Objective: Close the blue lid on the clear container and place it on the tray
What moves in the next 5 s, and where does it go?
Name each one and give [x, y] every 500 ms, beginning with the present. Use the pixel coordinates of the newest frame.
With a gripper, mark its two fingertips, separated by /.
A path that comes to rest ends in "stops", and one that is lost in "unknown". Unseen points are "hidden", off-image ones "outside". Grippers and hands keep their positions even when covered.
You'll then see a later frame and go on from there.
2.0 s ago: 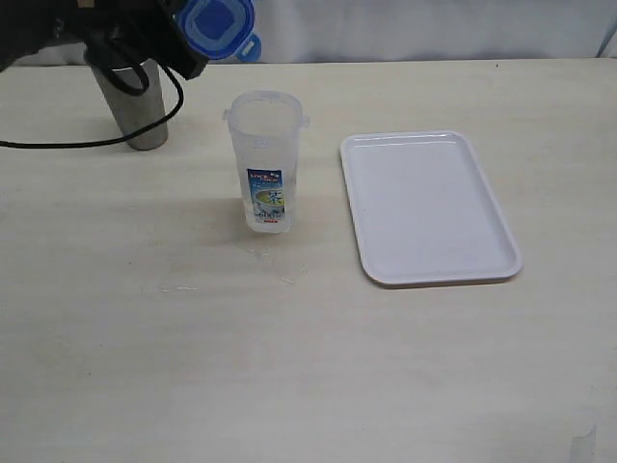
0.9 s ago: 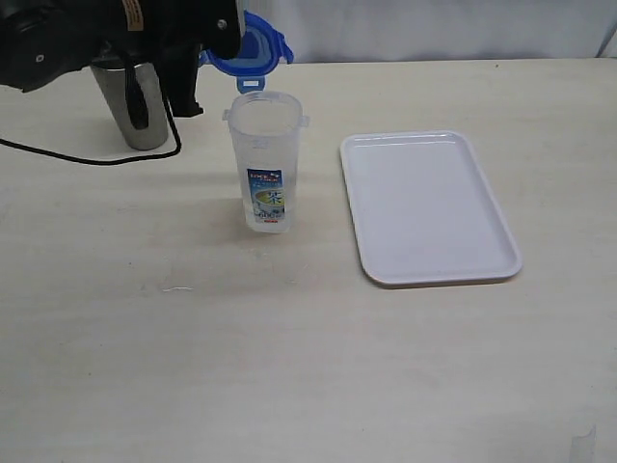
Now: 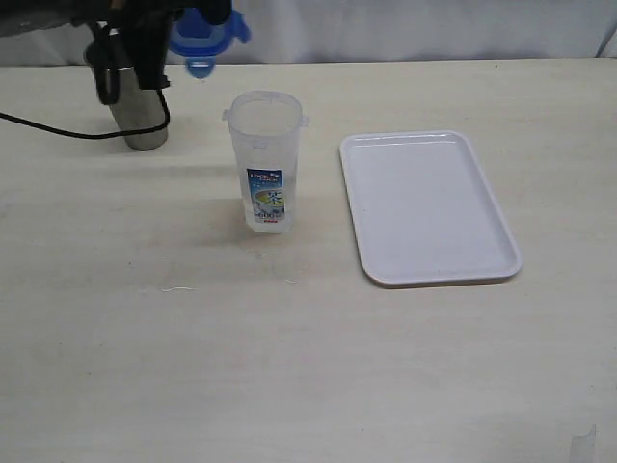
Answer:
blue lid: [202, 31] [206, 12] [215, 16] [225, 26] [237, 37] [252, 50] [263, 61] hidden hidden hidden hidden
robot's left gripper: outside outside [250, 13]/[251, 16] outside [225, 4]/[226, 7] [252, 25]/[252, 27] [252, 48]/[253, 51] [243, 76]/[243, 79] [252, 84]/[252, 87] [252, 100]/[252, 103] [256, 116]/[256, 119]

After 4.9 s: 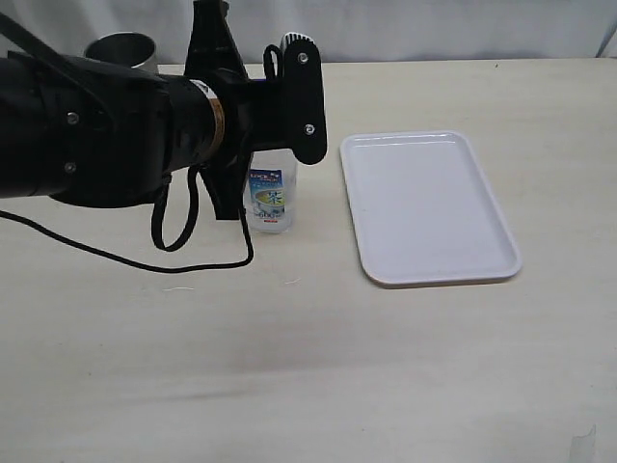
robot's left gripper: [255, 115]/[256, 117] [255, 125]/[256, 128] [255, 134]/[255, 137] [255, 124]/[256, 126] [258, 133]/[258, 135] [258, 142]/[258, 144] [261, 141]/[262, 144] [260, 145]/[261, 148] [261, 147]/[261, 150] [256, 130]/[258, 169] [215, 125]/[219, 188]

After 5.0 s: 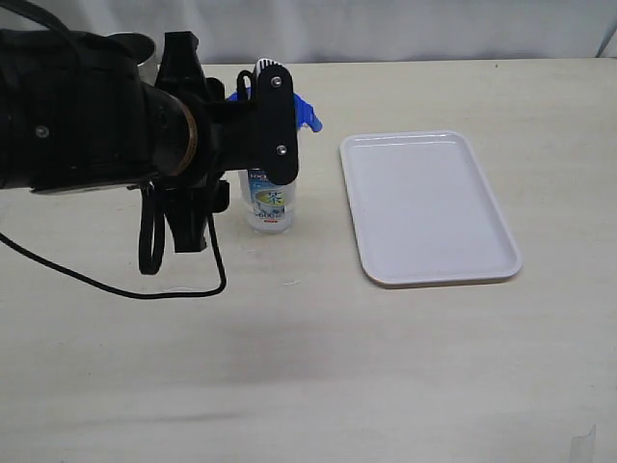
robot's left gripper: [215, 125]/[219, 188] [147, 96]/[154, 127] outside outside [197, 55]/[197, 55] [211, 92]/[211, 92] [205, 90]/[205, 90] [205, 90]/[205, 90] [205, 90]/[205, 90] [205, 89]/[205, 89] [225, 100]/[225, 100]
robot's right gripper: outside outside outside outside outside outside outside [463, 31]/[466, 28] [313, 110]/[315, 107] [307, 139]/[308, 136] [310, 136]/[312, 134]

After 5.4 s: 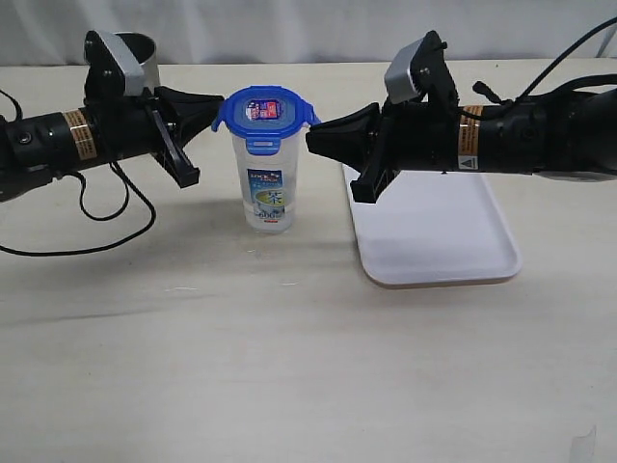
robot's right gripper: [309, 136]/[311, 133] [309, 143]/[310, 140] [434, 35]/[438, 33] [310, 31]/[314, 30] [250, 96]/[254, 95] [250, 110]/[253, 108] [261, 107]/[265, 105] [235, 106]/[238, 104] [240, 106]/[243, 104] [249, 114]/[252, 112] [254, 117]/[257, 115]

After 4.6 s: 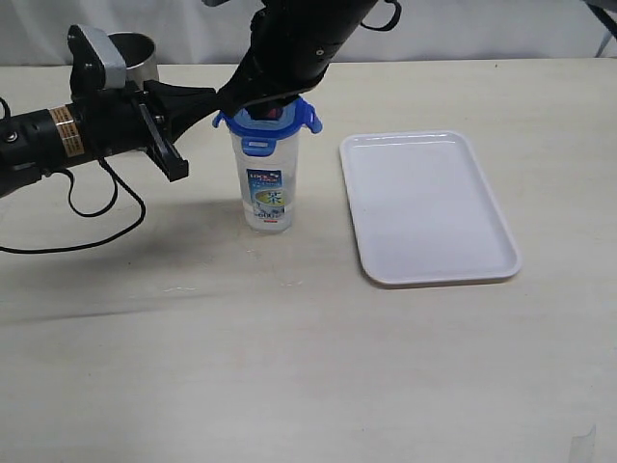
blue lid: [265, 116] [265, 116] [265, 116] [265, 116] [265, 116] [266, 116] [271, 118] [277, 120] stops
clear plastic container: [267, 162] [267, 162] [267, 162] [267, 162] [267, 162] [268, 163] [273, 166] [278, 169] stops
robot's left gripper: [219, 99]/[219, 99] [219, 99]/[219, 99] [169, 75]/[180, 87] [175, 111]/[195, 154] [226, 155]/[243, 200] [255, 148]/[279, 193] [263, 145]/[288, 190] [273, 141]/[302, 186] [284, 144]/[312, 184] stops
robot's right gripper: [252, 114]/[255, 112] [254, 117]/[257, 115] [254, 117]/[257, 115] [255, 118]/[258, 116] [255, 118]/[258, 116] [255, 118]/[258, 116] [256, 119]/[259, 117] [256, 118]/[259, 116] [256, 120]/[259, 118] [253, 119]/[266, 111] [286, 81]/[315, 69]

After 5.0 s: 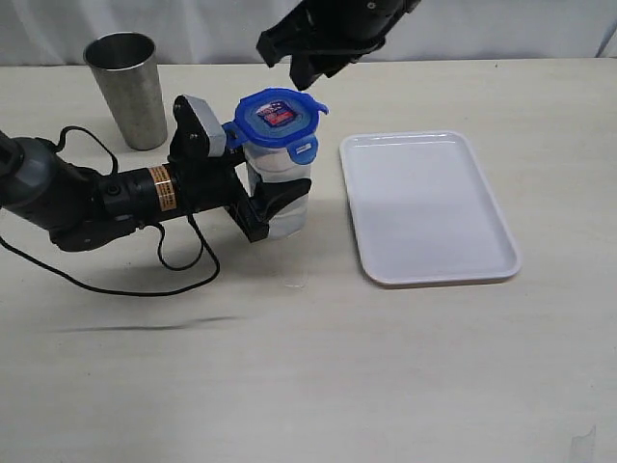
blue lid: [277, 120] [280, 124] [280, 123] [272, 122] [263, 122] [265, 122] [271, 124] [272, 124] [269, 124] [263, 120] [258, 116]
clear plastic container: [279, 170] [281, 172] [282, 171] [278, 170] [274, 170] [274, 170] [277, 171] [278, 171] [276, 171] [271, 168] [267, 165]
robot's right gripper: [292, 83]/[321, 71] [298, 89]/[324, 87] [301, 119]/[326, 117] [289, 126]/[313, 126] [276, 131]/[296, 133] [272, 128]/[301, 128] [275, 113]/[308, 107] [270, 108]/[275, 82] [295, 166]/[293, 139] [294, 170]/[289, 136] [285, 168]/[280, 136]

